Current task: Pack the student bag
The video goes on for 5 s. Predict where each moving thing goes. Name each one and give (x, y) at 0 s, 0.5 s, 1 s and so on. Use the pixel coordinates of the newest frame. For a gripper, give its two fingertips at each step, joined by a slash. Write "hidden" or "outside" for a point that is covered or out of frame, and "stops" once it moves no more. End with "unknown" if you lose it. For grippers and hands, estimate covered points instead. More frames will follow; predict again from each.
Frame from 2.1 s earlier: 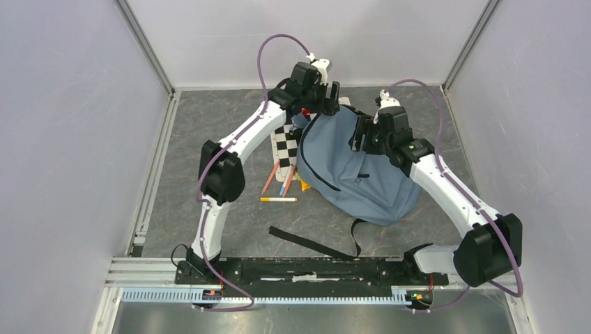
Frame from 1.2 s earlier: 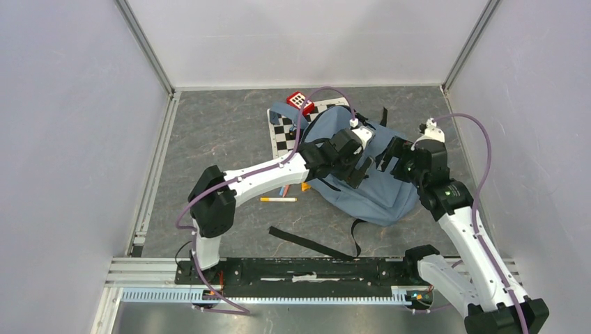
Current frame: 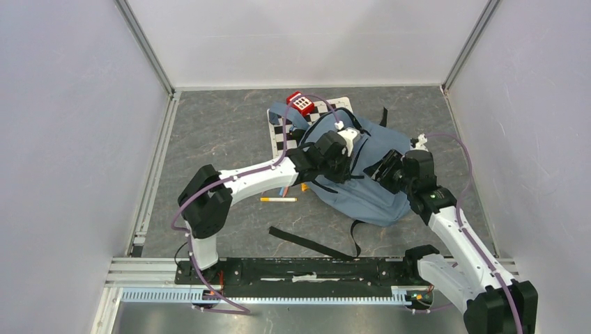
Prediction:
robot's left gripper: (349, 177)/(349, 177) (351, 176)/(351, 176) (350, 176)/(351, 177) (341, 176)/(351, 180) (343, 179)/(345, 180) (343, 181)/(343, 181) (342, 179)/(343, 180) (355, 151)/(369, 158) (353, 162)/(360, 165) (355, 162)/(355, 162) (352, 166)/(352, 166)
robot's right gripper: (365, 170)/(376, 177) (357, 171)/(363, 175) (359, 174)/(359, 174) (363, 167)/(363, 167) (365, 159)/(365, 159) (371, 152)/(371, 152) (376, 144)/(376, 144) (376, 141)/(376, 141) (376, 141)/(376, 141) (377, 141)/(377, 141) (382, 132)/(382, 132)

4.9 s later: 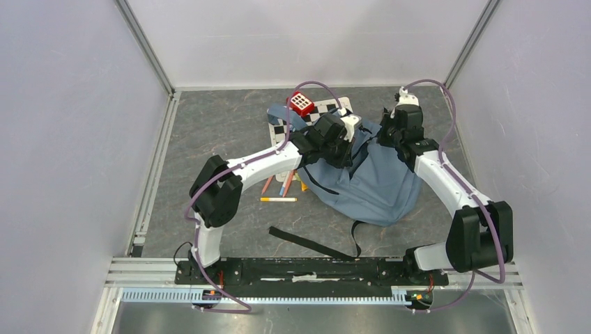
robot's left gripper: (352, 165)/(352, 165) (351, 166)/(351, 166) (350, 165)/(350, 165) (351, 166)/(351, 166) (351, 167)/(351, 167) (352, 167)/(352, 167) (346, 167)/(346, 167) (327, 153)/(348, 162) (261, 163)/(285, 167) (257, 176)/(273, 178) (261, 179)/(271, 181)
robot's right gripper: (381, 133)/(381, 133) (383, 129)/(383, 129) (375, 130)/(400, 134) (361, 153)/(385, 154) (374, 154)/(385, 154) (379, 149)/(379, 149) (379, 151)/(379, 151) (380, 149)/(380, 149) stops

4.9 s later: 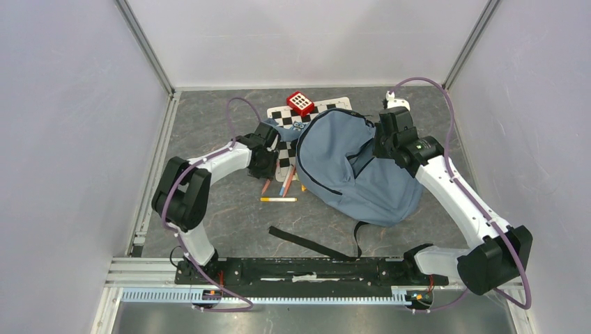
orange pencil: (271, 177) (269, 177) (273, 169) (304, 167) (341, 167) (362, 164) (370, 158) hidden hidden hidden hidden
robot's left gripper: (260, 177)/(271, 179) (266, 180)/(268, 180) (269, 176)/(271, 176) (326, 155)/(329, 155) (354, 166)/(356, 166) (359, 171)/(361, 172) (371, 156)/(373, 156) (363, 154)/(377, 156) (332, 139)/(352, 149) (277, 176)/(295, 191) (263, 190)/(278, 205)

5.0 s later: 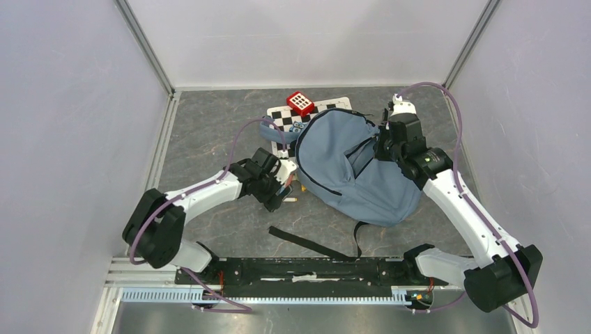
white marker with yellow cap: (278, 199) (278, 199) (281, 202) (284, 206) (304, 195) (329, 179) (353, 165) (365, 161) hidden hidden hidden
robot's left gripper: (264, 191)/(278, 206) (270, 193)/(280, 205) (277, 200)/(282, 206) (283, 207)/(285, 210) (285, 206)/(286, 206) (325, 176)/(325, 177) (353, 169)/(353, 169) (367, 162)/(368, 162) (368, 156)/(377, 157) (349, 147)/(366, 152) (293, 154)/(314, 162)

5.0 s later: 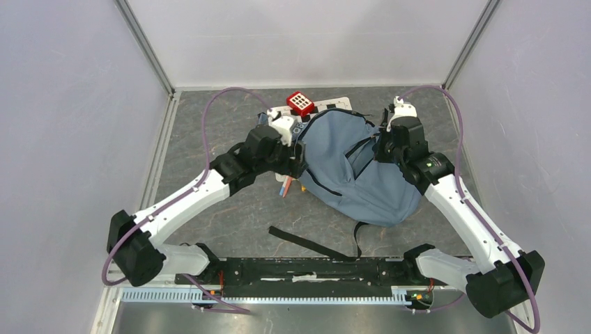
white marker with blue cap: (286, 181) (286, 181) (286, 181) (286, 180) (284, 179) (282, 178) (290, 172) (324, 165) (352, 166) (361, 160) hidden
robot's left gripper: (286, 157)/(307, 164) (263, 180)/(279, 183) (271, 180)/(285, 183) (276, 180)/(286, 183) (276, 182)/(284, 184) (280, 184)/(281, 184) (282, 178)/(282, 178) (326, 172)/(327, 173) (354, 171)/(355, 171) (374, 164)/(374, 164) (367, 165)/(378, 167)

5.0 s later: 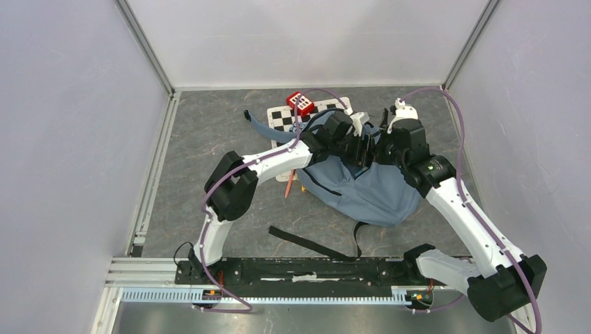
orange pencil: (290, 181) (281, 181) (281, 181) (281, 181) (281, 181) (280, 180) (291, 166) (314, 149) (353, 171) (358, 164) (360, 151)
robot's left gripper: (366, 165)/(378, 167) (336, 148)/(353, 157) (273, 172)/(294, 176) (269, 187)/(281, 187) (276, 186)/(284, 187) (279, 186)/(279, 186) (274, 185)/(274, 185) (320, 157)/(320, 157) (345, 182)/(345, 182) (357, 170)/(357, 170) (359, 161)/(365, 163)

